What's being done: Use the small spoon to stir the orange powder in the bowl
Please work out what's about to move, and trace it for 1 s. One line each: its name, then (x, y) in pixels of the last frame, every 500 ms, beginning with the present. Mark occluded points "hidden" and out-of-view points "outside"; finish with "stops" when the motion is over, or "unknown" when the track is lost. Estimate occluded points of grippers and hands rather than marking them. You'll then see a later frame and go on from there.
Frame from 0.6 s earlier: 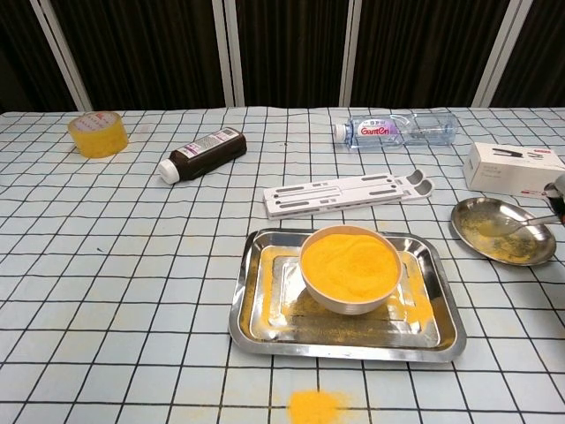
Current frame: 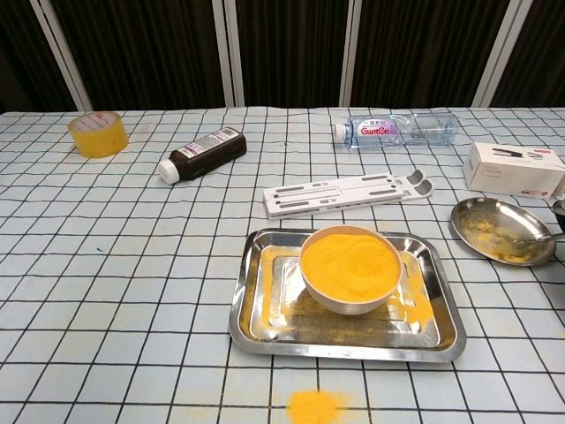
small metal spoon: (539, 239) (553, 242) (546, 243)

